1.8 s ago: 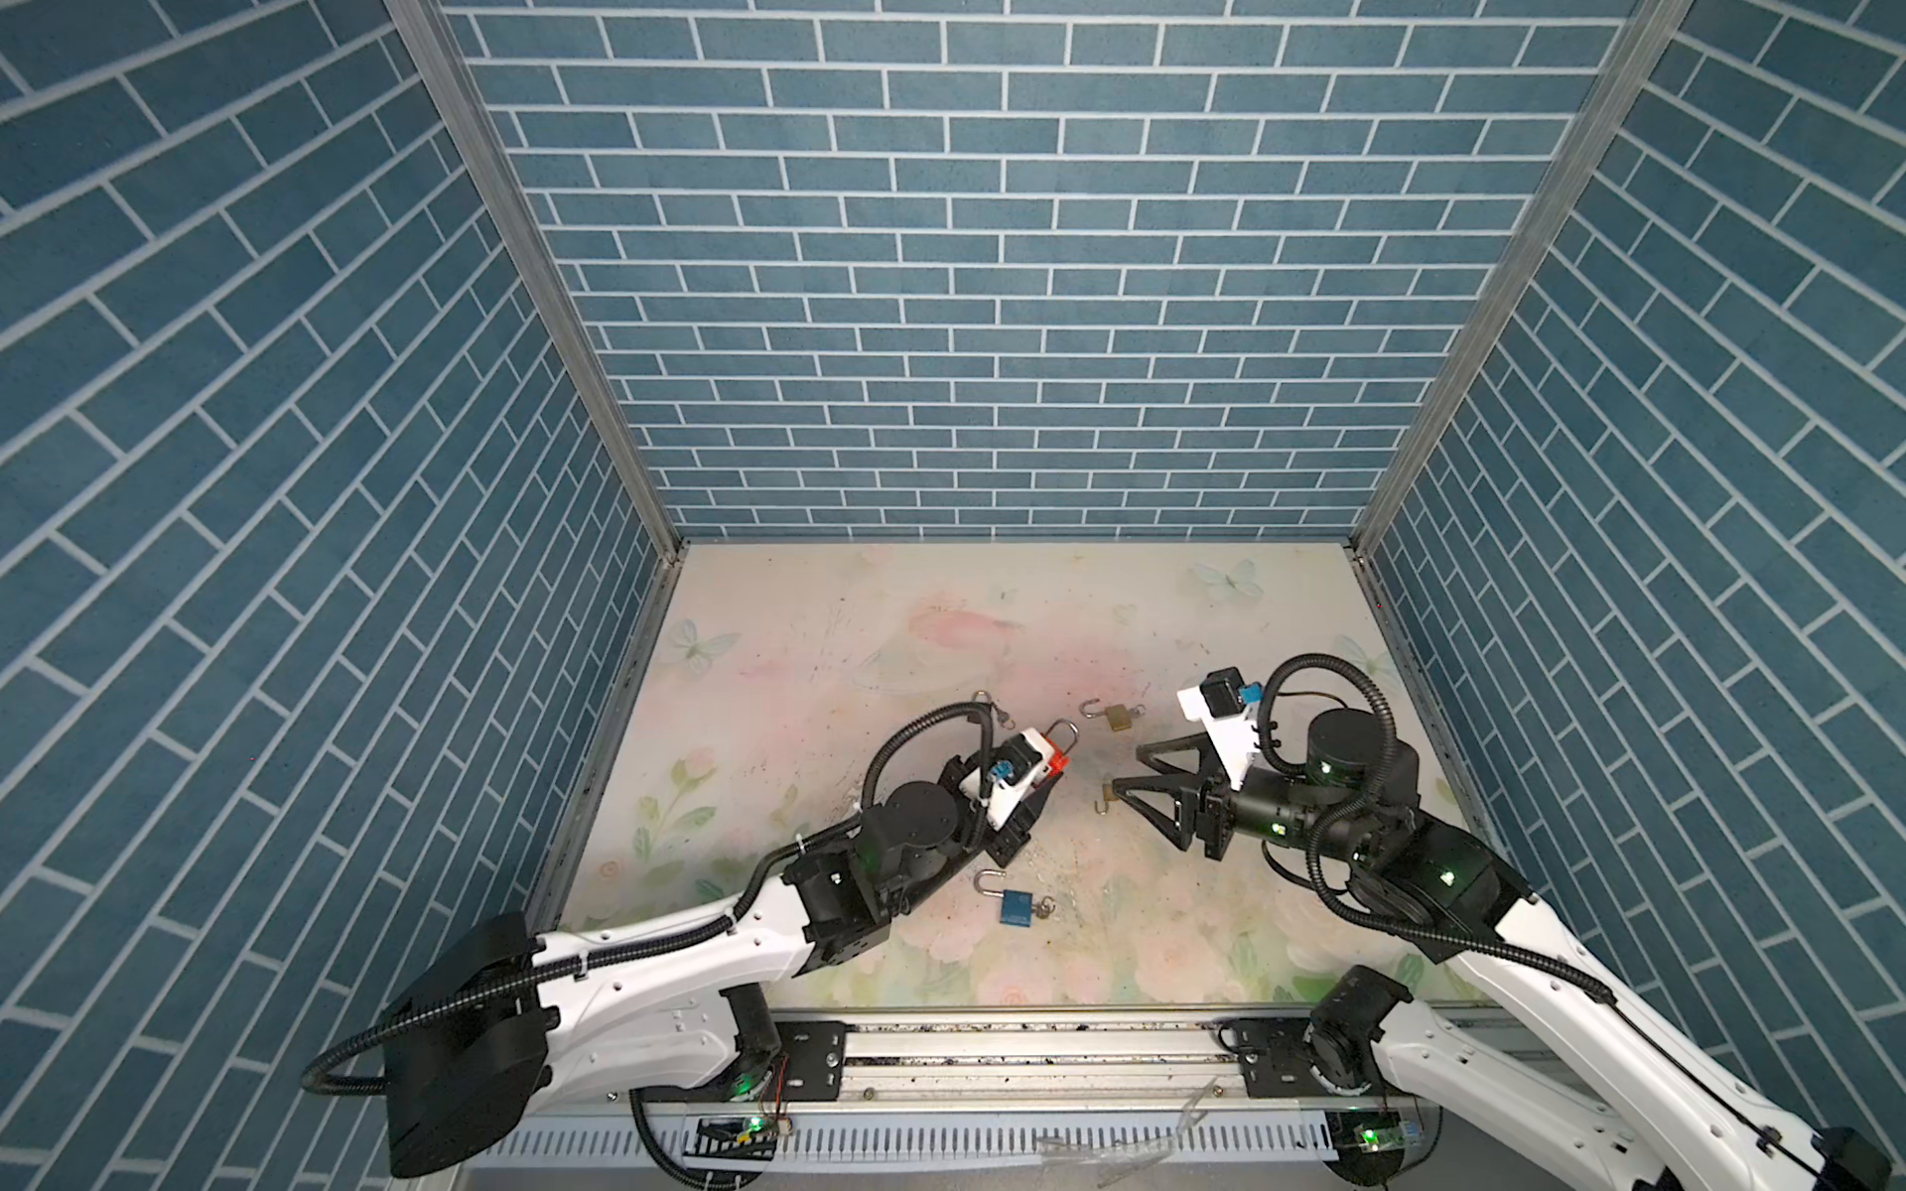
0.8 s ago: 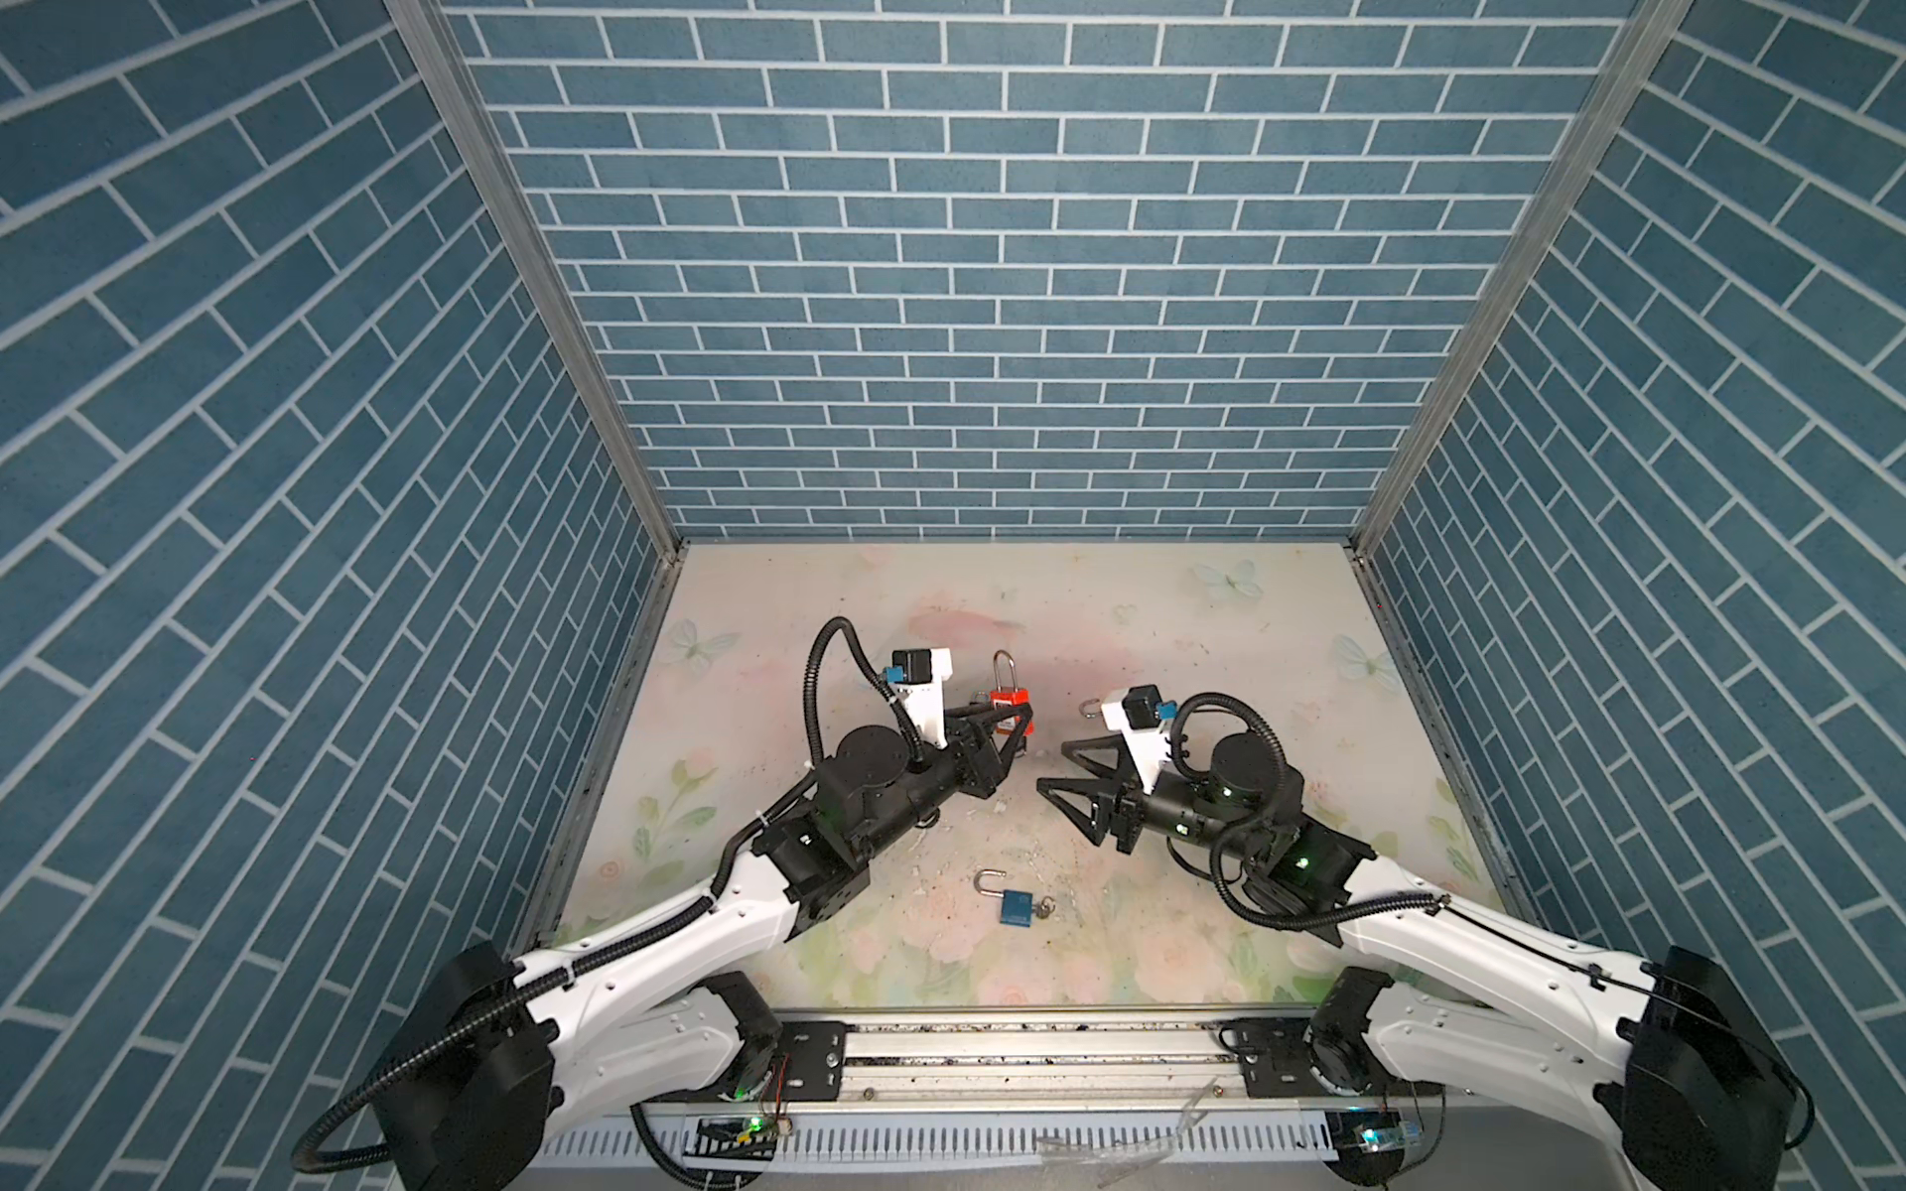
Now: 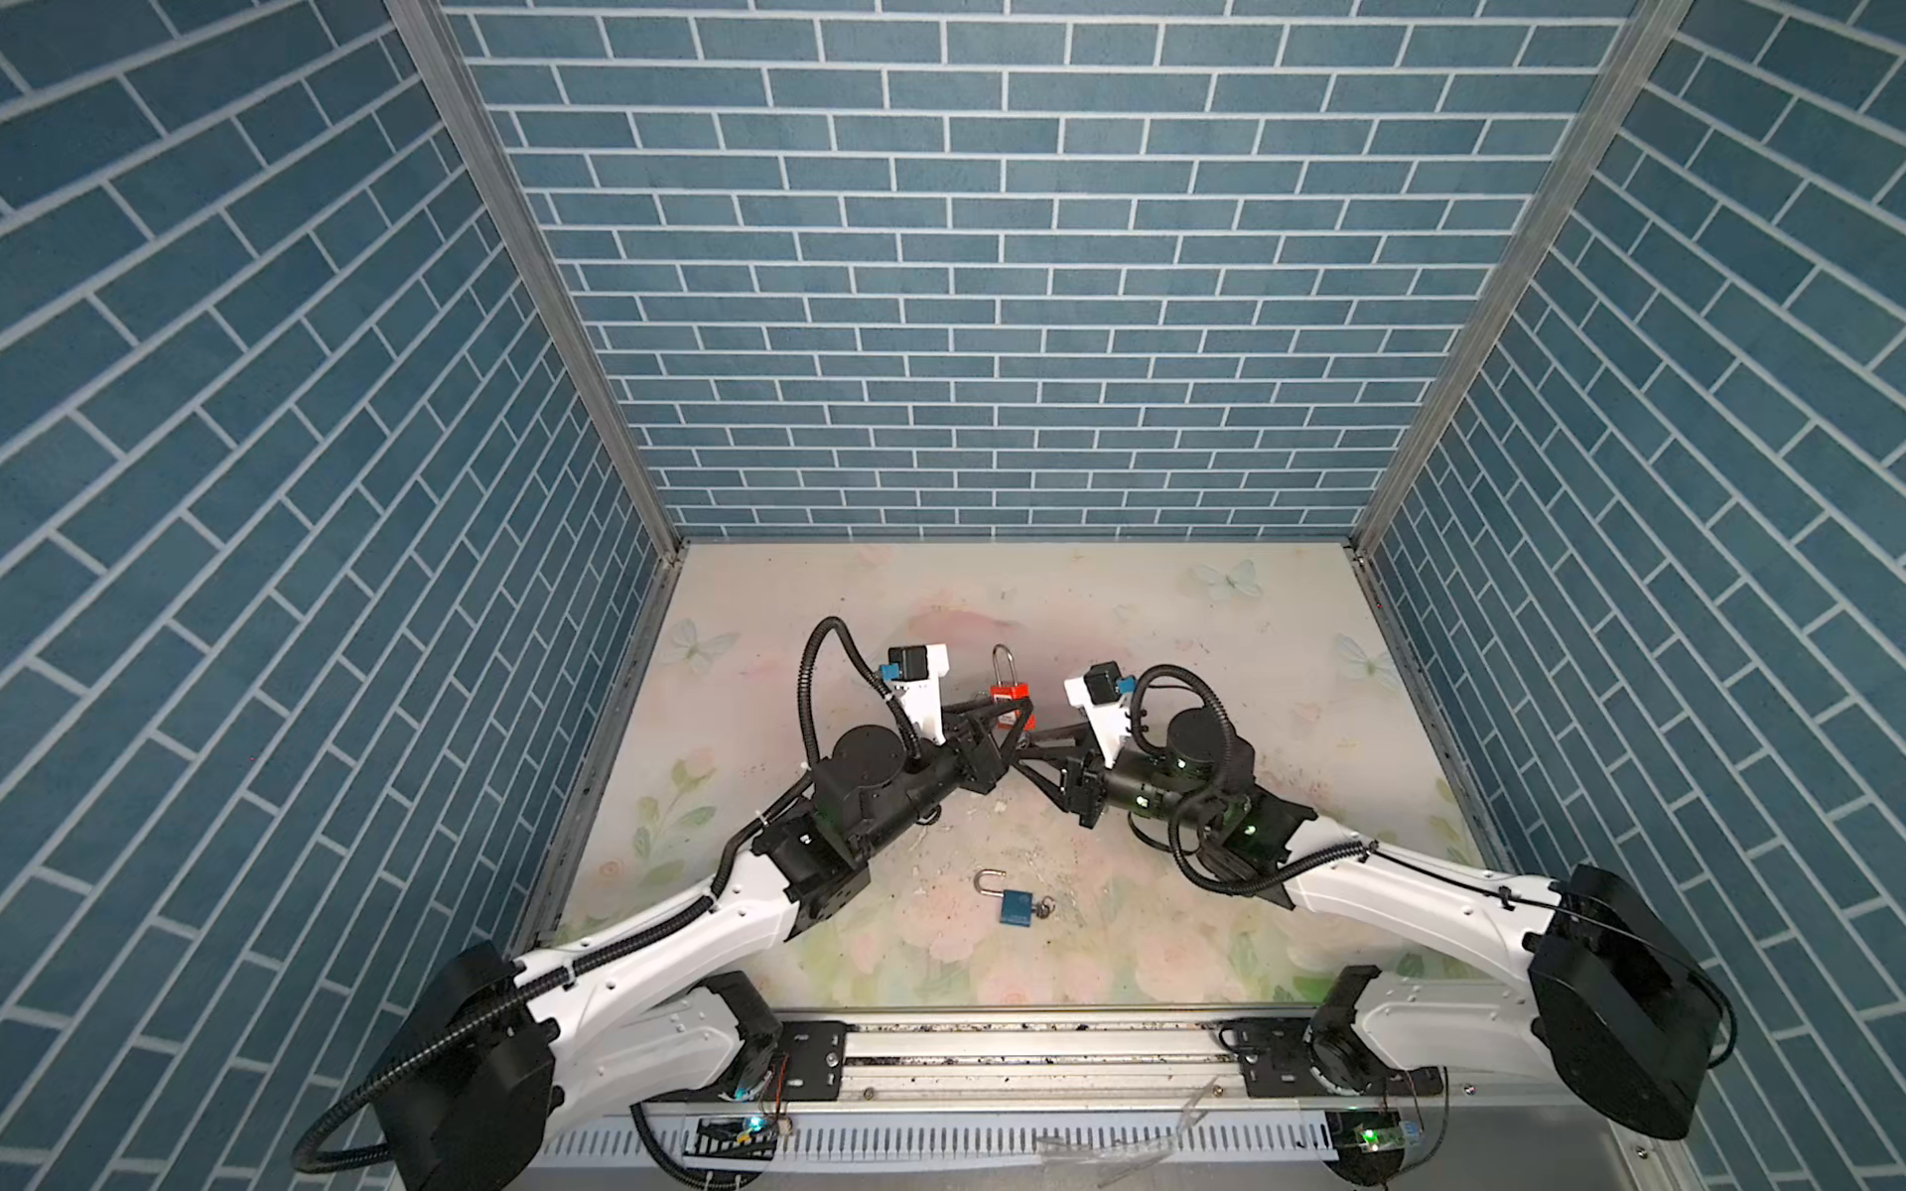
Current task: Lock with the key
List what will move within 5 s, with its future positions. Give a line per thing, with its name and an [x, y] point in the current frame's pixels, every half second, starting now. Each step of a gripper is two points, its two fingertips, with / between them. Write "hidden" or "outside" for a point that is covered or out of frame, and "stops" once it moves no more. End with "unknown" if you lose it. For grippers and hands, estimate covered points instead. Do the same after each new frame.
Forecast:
red padlock: [1010, 688] [1002, 683] [992, 691] [977, 708] [935, 702] [885, 688] hidden hidden hidden hidden [980, 801]
red padlock's key: [1016, 744] [1012, 743] [1007, 746] [1001, 756] [1017, 770] [1050, 785] stops
robot's left gripper: [1006, 700]/[1029, 703] [1004, 699]/[1027, 701] [986, 705]/[1011, 701] [973, 727]/[996, 714] [873, 704]/[888, 681] [901, 742]/[928, 728] [939, 793]/[970, 789] [957, 813]/[986, 803] [966, 812]/[995, 805] [966, 810]/[999, 809] [954, 788]/[998, 791]
robot's right gripper: [1011, 752]/[1022, 739] [1009, 741]/[1011, 738] [1003, 741]/[1004, 740] [1000, 758]/[1001, 757] [1035, 823]/[1036, 822] [1065, 792]/[1066, 791] stops

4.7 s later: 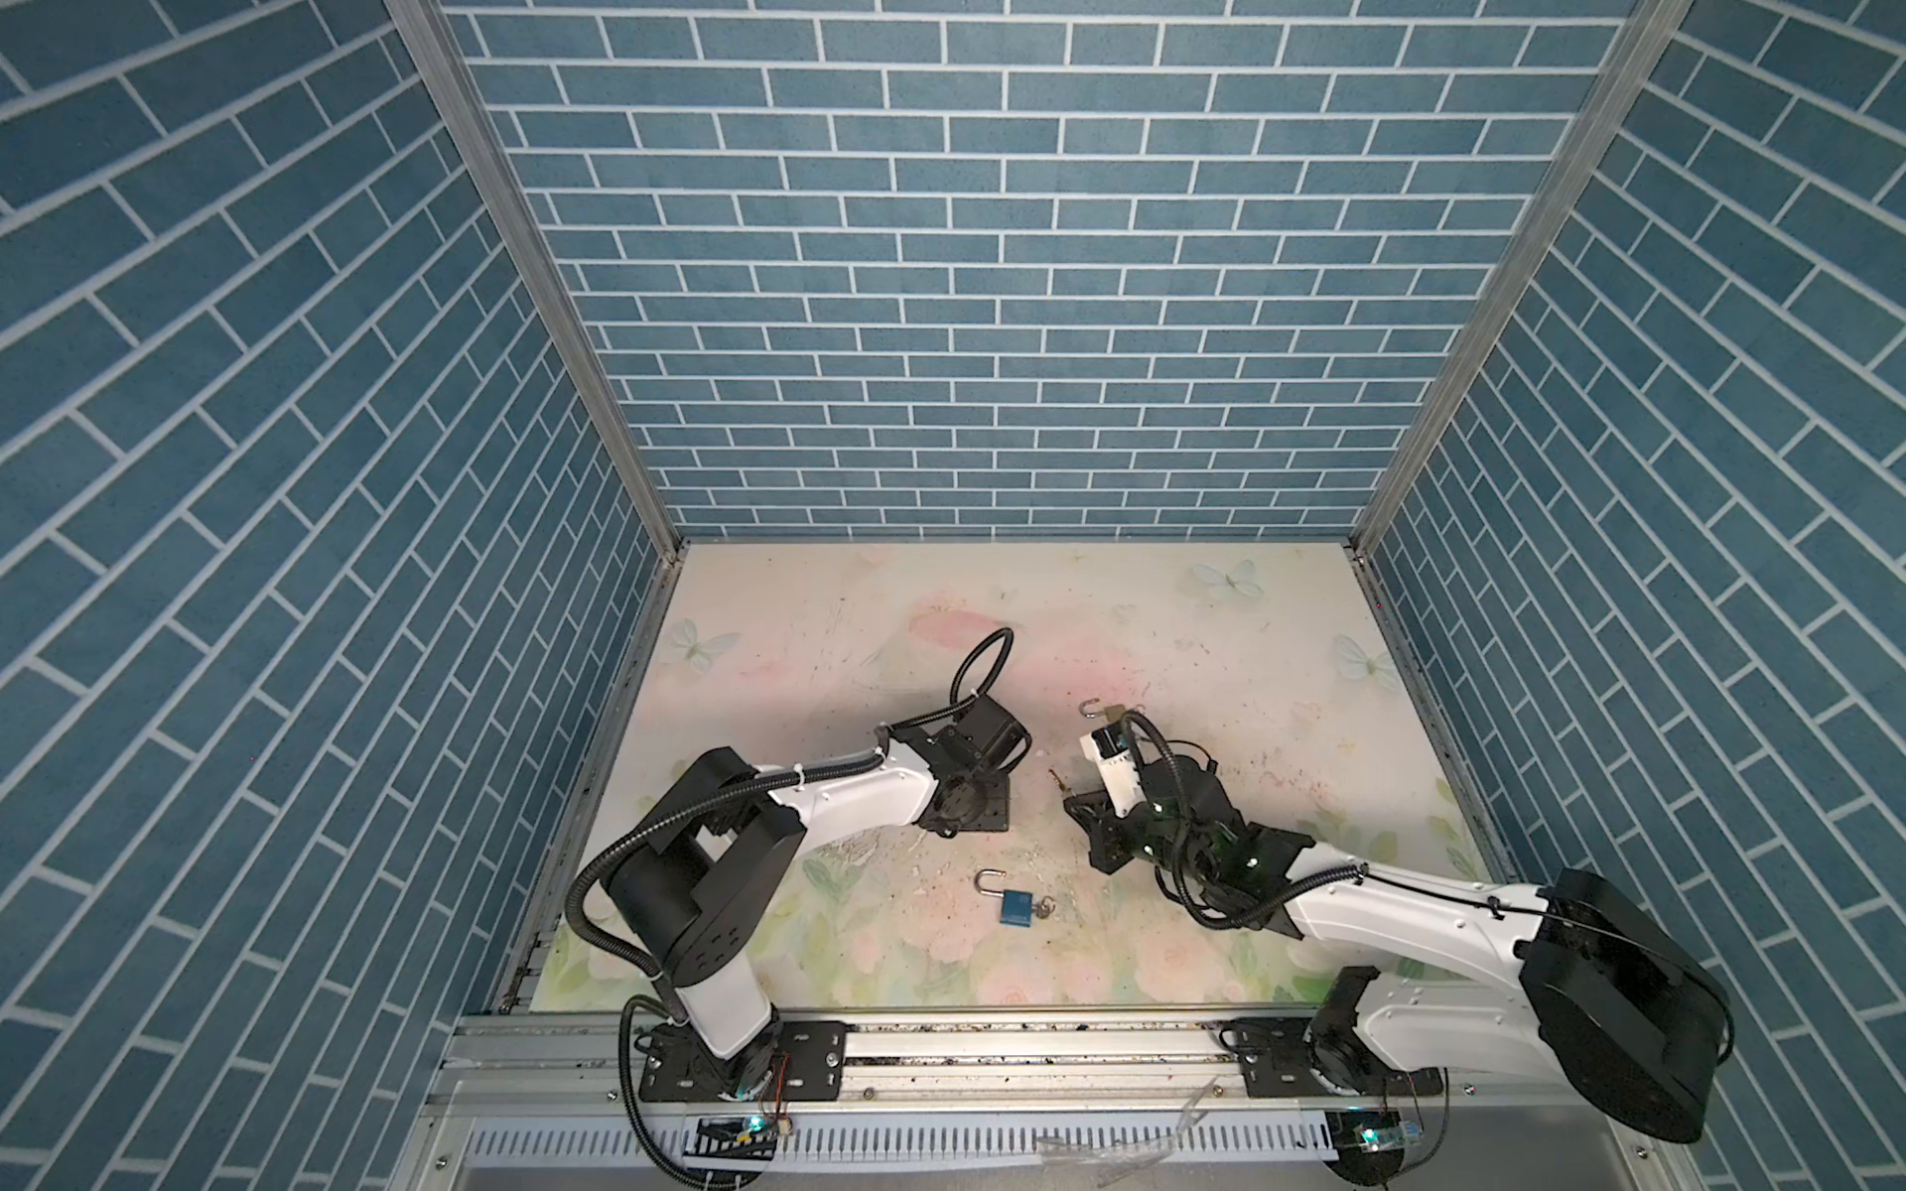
red padlock's key: [1057, 783] [1048, 780] [1021, 784] [1010, 786] [1007, 793] [1004, 800] hidden hidden hidden hidden hidden
robot's left gripper: [958, 812]/[999, 812] [939, 721]/[997, 728] [848, 697]/[922, 705] stops
robot's right gripper: [1067, 803]/[1068, 802] [1056, 798]/[1058, 797] [1022, 798]/[1024, 798] [1014, 801]/[1015, 801] [1016, 807]/[1017, 807] [1006, 813]/[1014, 810] [999, 812]/[1016, 806] stops

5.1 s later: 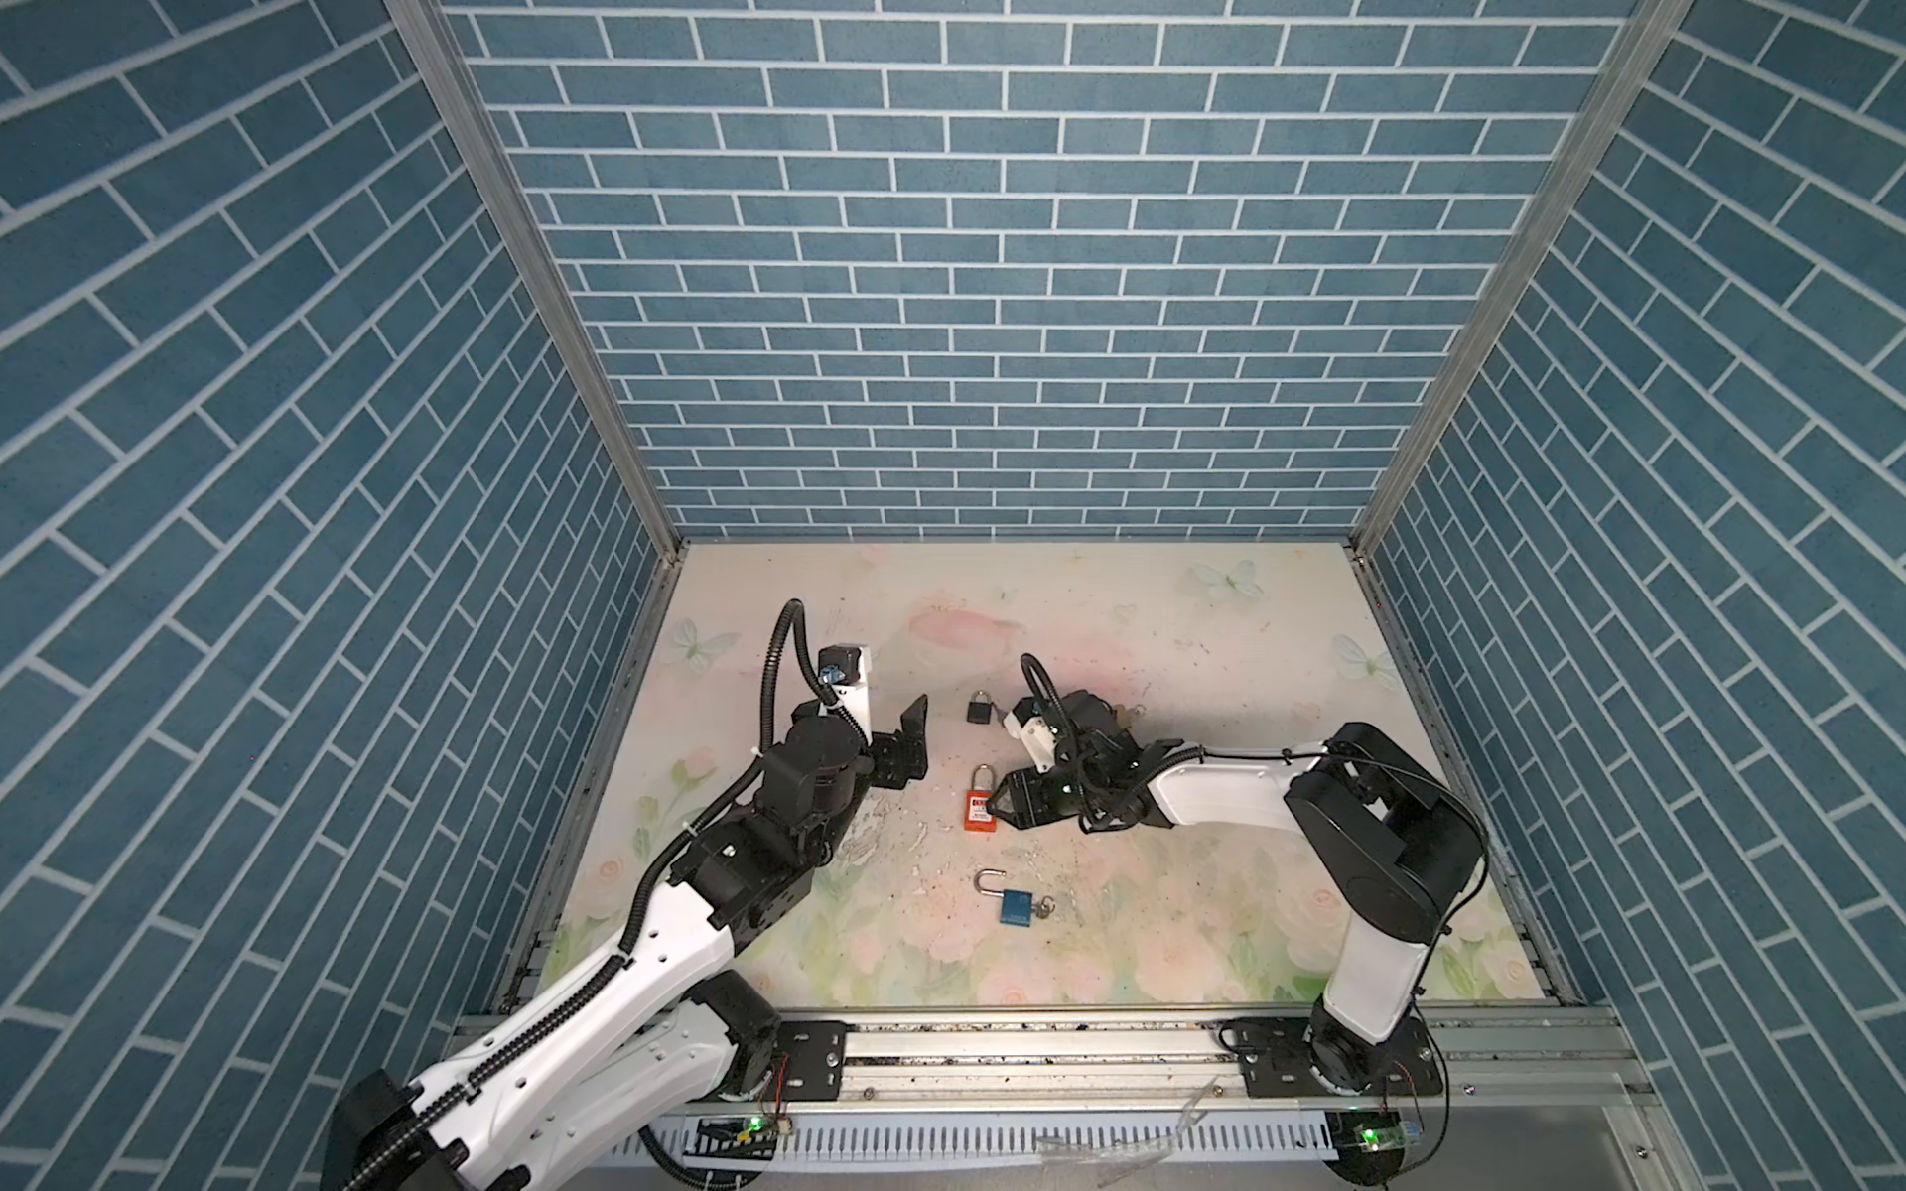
robot's left gripper: [852, 692]/[924, 700] [833, 691]/[907, 694] [837, 740]/[904, 730] [842, 827]/[902, 798] [831, 839]/[889, 804] [832, 847]/[890, 811] [826, 850]/[886, 816] [845, 844]/[901, 821] [933, 877]/[992, 865] [993, 898]/[1051, 881] [1002, 905]/[1051, 891]
robot's right gripper: [986, 808]/[1012, 802] [994, 764]/[1021, 753] [988, 860]/[1010, 829] [991, 919]/[1015, 880] [1005, 933]/[1025, 895] [1013, 919]/[1030, 896] [1028, 903]/[1054, 893] [1008, 874]/[1059, 859] [1114, 822]/[1177, 825] [1154, 810]/[1213, 821] [1158, 805]/[1217, 813]

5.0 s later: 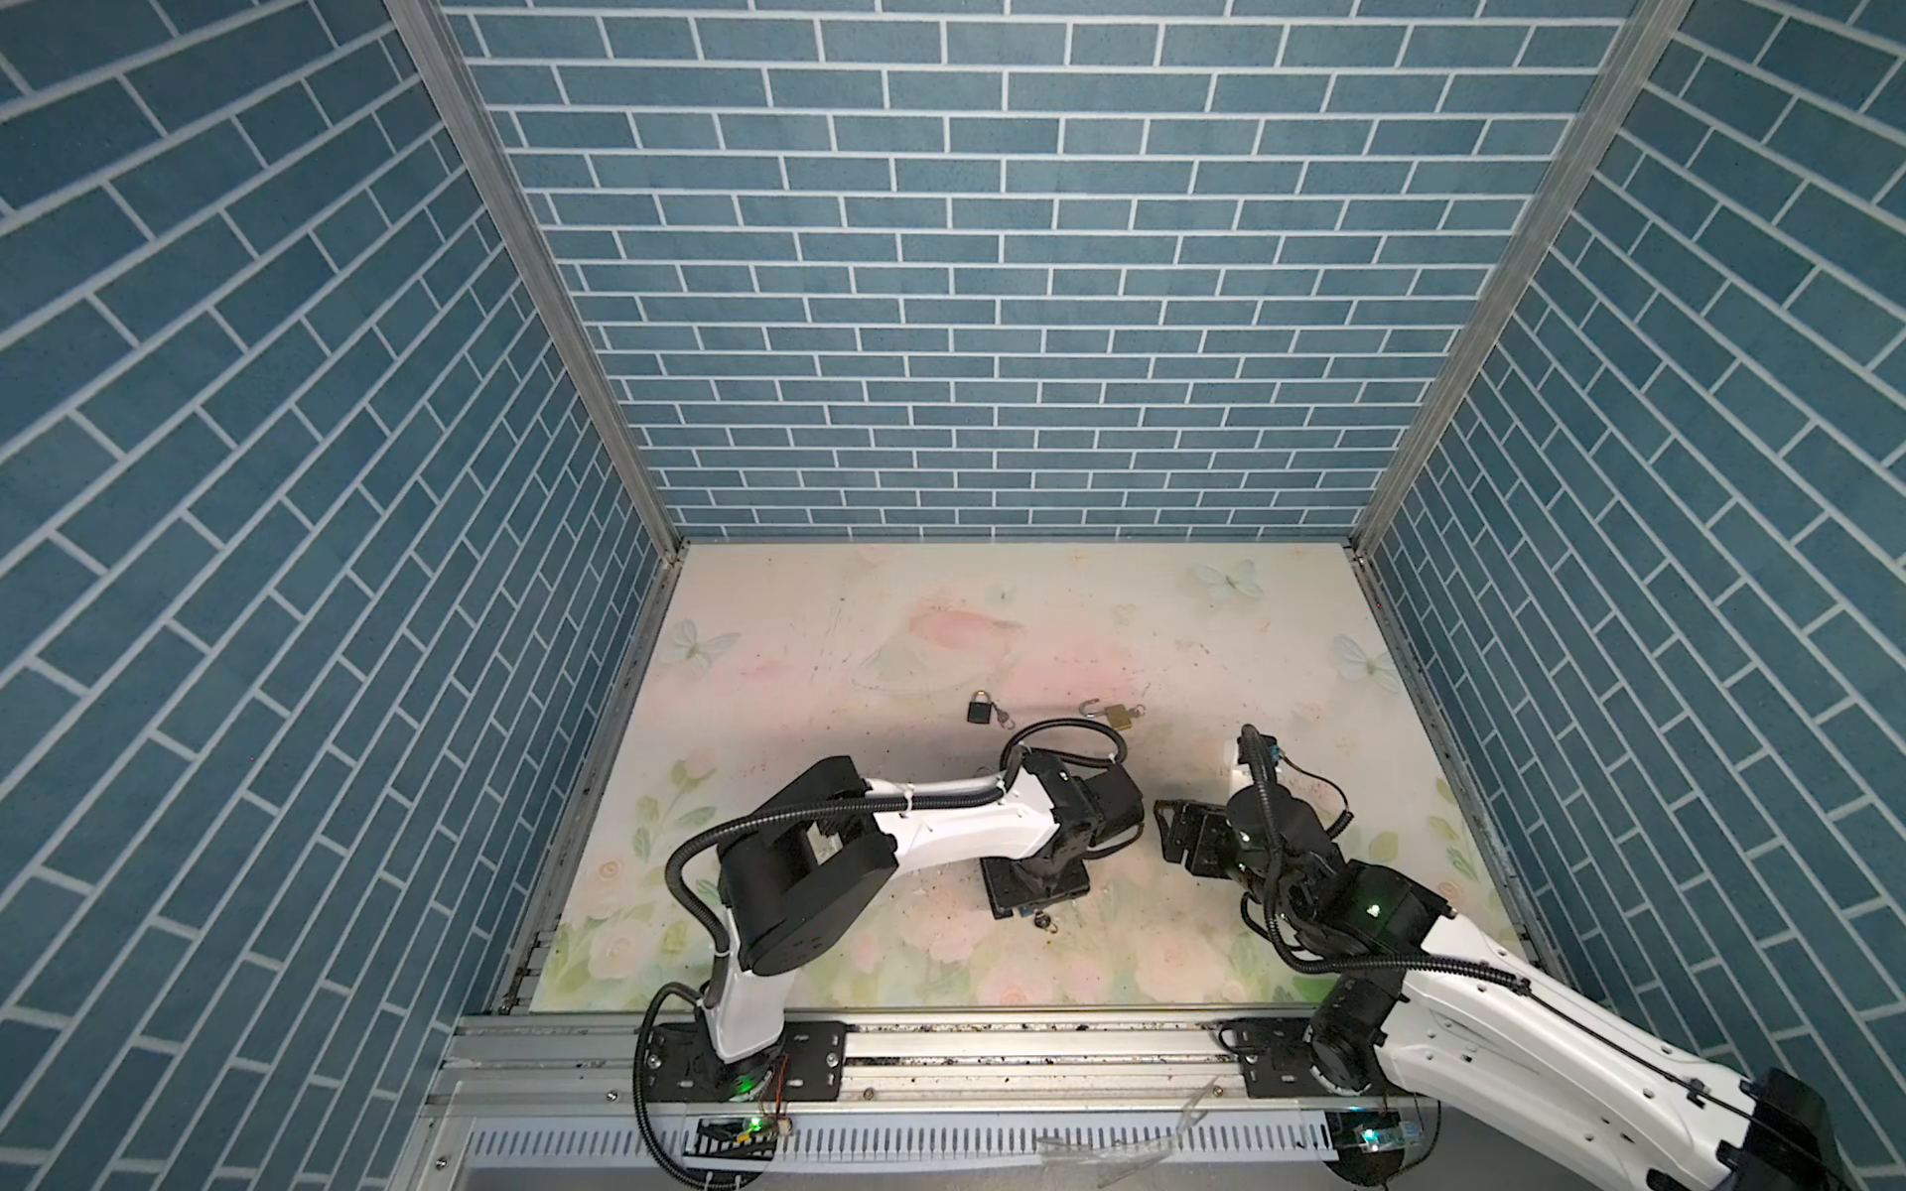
robot's left gripper: [1002, 905]/[1051, 891] [1005, 911]/[1045, 900] [1008, 911]/[1045, 900] [1014, 908]/[1044, 899] [1038, 828]/[1067, 844] [1026, 836]/[1038, 871] [1029, 816]/[1040, 852] [1032, 824]/[1042, 859] stops
robot's right gripper: [1158, 805]/[1217, 813] [1164, 800]/[1222, 808] [1165, 796]/[1223, 805] [1166, 788]/[1227, 797] [1170, 785]/[1223, 787] [1137, 848]/[1166, 840] [1091, 886]/[1105, 891] [1072, 867]/[1085, 873] [1075, 847]/[1088, 853] stops

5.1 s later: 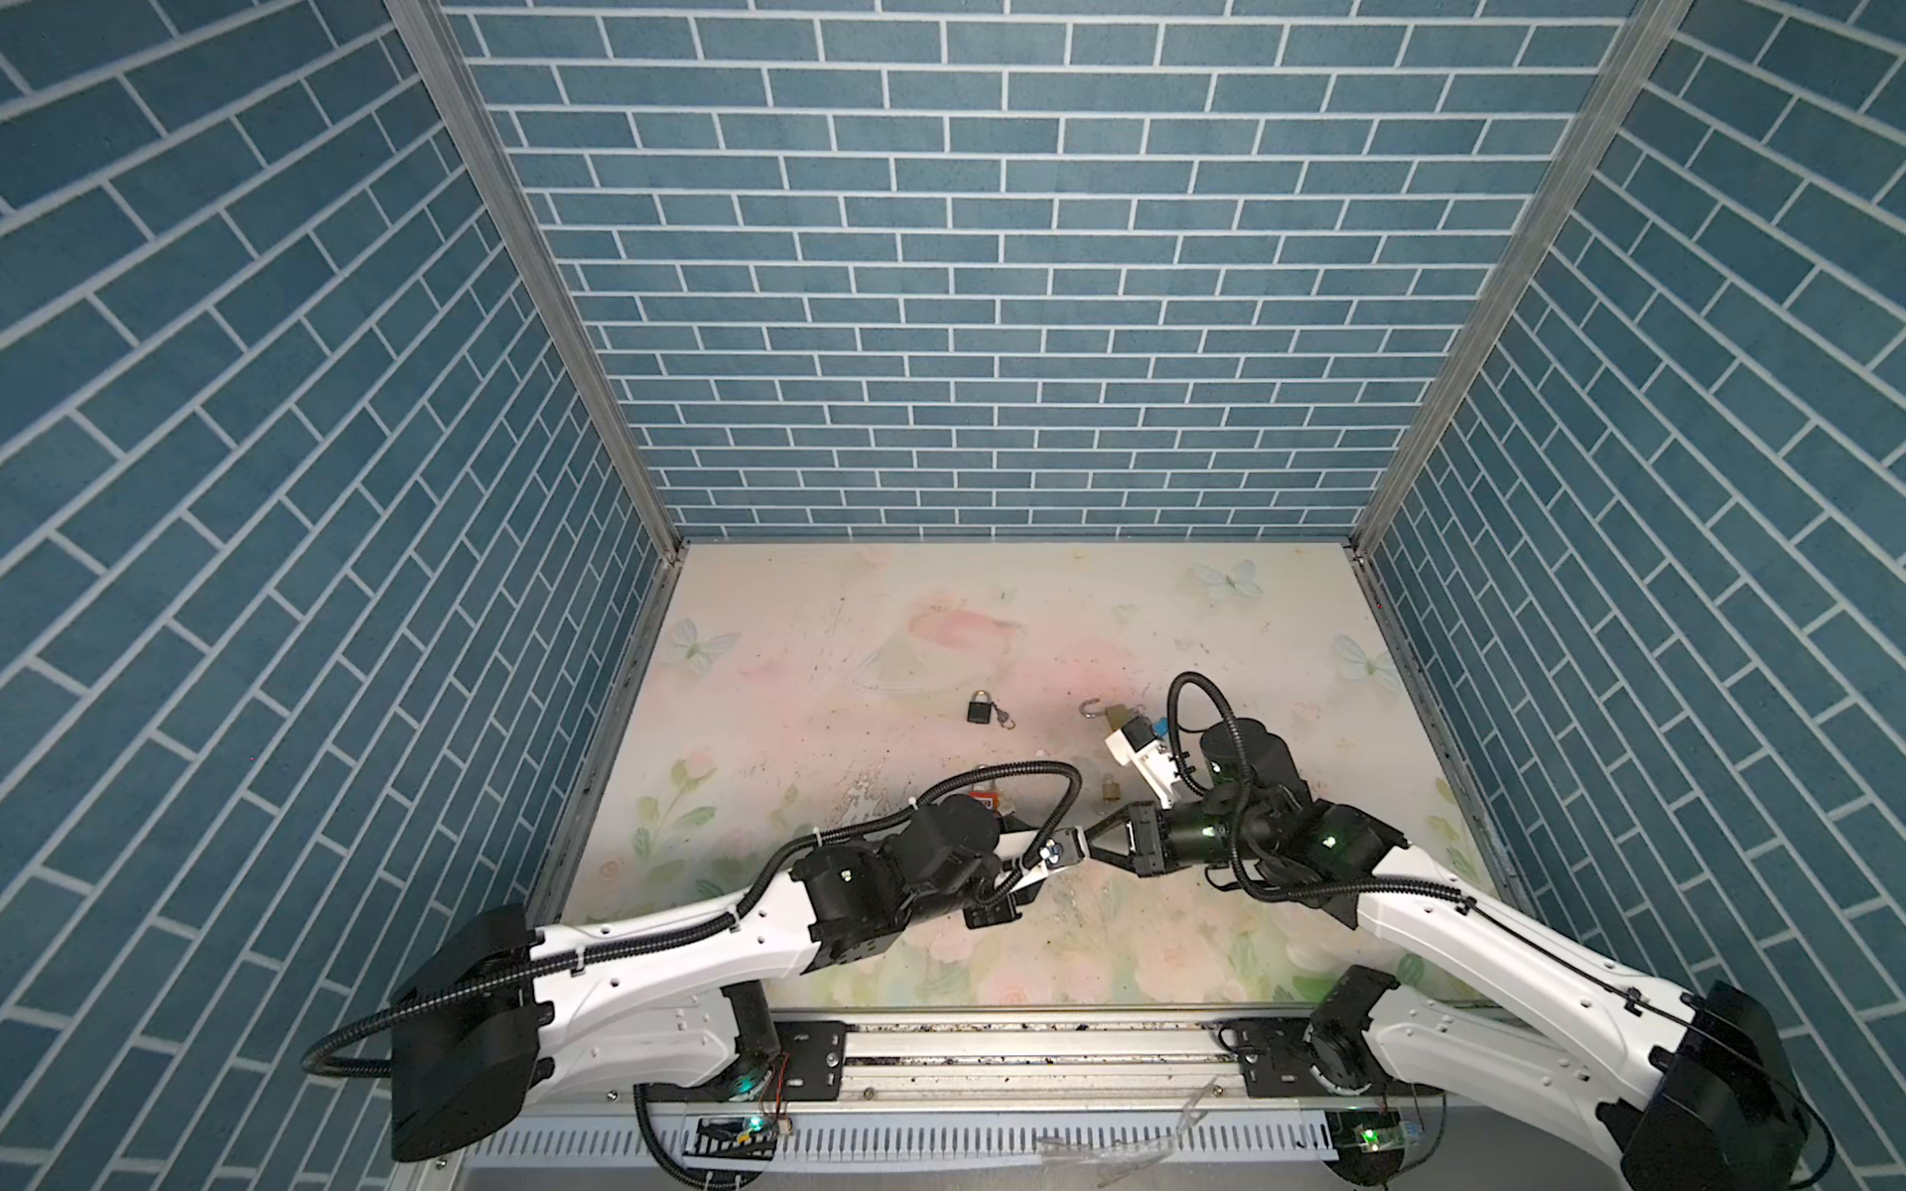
blue padlock: [1063, 849] [1064, 850] [1068, 853] [1069, 850] [1069, 846] [1070, 840] [1064, 810] [1033, 763] [1004, 741] stops
robot's left gripper: [1040, 835]/[1049, 871] [1038, 837]/[1047, 873] [1044, 845]/[1052, 881] [1044, 840]/[1052, 877] [1038, 835]/[1046, 871] [1036, 842]/[1044, 878] [1050, 798]/[1066, 831] [1024, 751]/[1051, 769] [1003, 750]/[1021, 735] [997, 762]/[1012, 742] [994, 764]/[1009, 745]
robot's right gripper: [1074, 846]/[1076, 845] [1070, 851]/[1071, 851] [1070, 861]/[1071, 861] [1066, 861]/[1068, 860] [1060, 856]/[1061, 855] [1055, 862]/[1056, 861] [1068, 831]/[1076, 826] [1115, 795]/[1132, 777] [1073, 796]/[1089, 782] [1032, 777]/[1044, 767] [1017, 774]/[1025, 767]

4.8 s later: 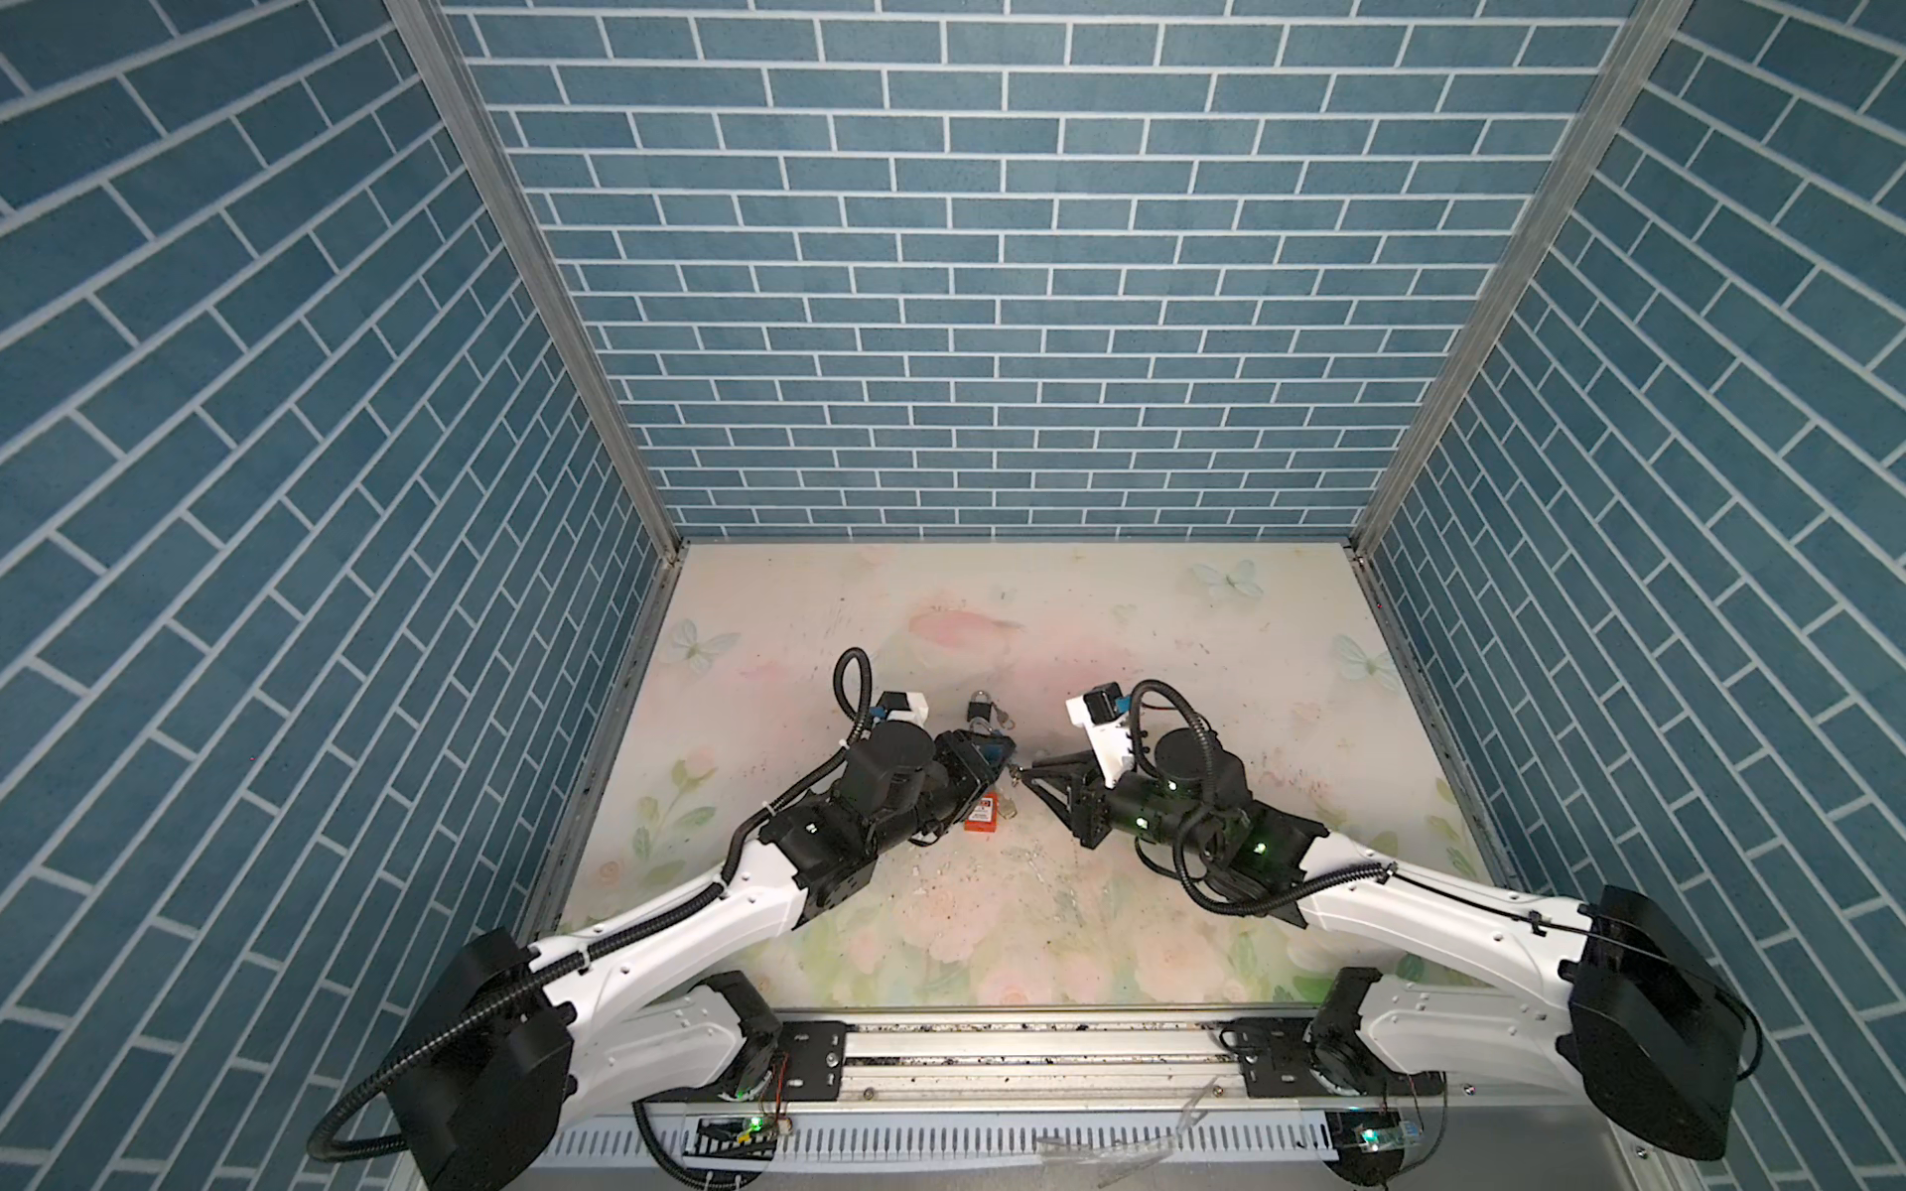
blue padlock: [998, 747] [993, 750] [989, 748] [965, 728] [929, 697] hidden hidden hidden hidden hidden [980, 926]
blue padlock's key with ring: [1016, 771] [1011, 771] [1007, 771] [1002, 783] [1037, 805] [1084, 807] [1103, 809] [1107, 815] [1108, 816] [1101, 825] [1093, 837]
robot's left gripper: [995, 762]/[1010, 742] [994, 765]/[1008, 745] [991, 764]/[1005, 744] [979, 755]/[993, 734] [936, 696]/[956, 680] [994, 832]/[1021, 853] [984, 879]/[1008, 903] [975, 912]/[1000, 934] [968, 920]/[993, 942] [960, 919]/[995, 949] [961, 810]/[1011, 840]
robot's right gripper: [1023, 775]/[1032, 768] [1012, 773]/[1018, 767] [1010, 775]/[1011, 774] [1012, 780]/[1012, 779] [1056, 798]/[1057, 798] [1102, 815]/[1103, 815] [1122, 827]/[1123, 827] [1122, 829]/[1123, 829] [1122, 833]/[1123, 832] [1120, 836]/[1121, 836] [1101, 854]/[1102, 854]

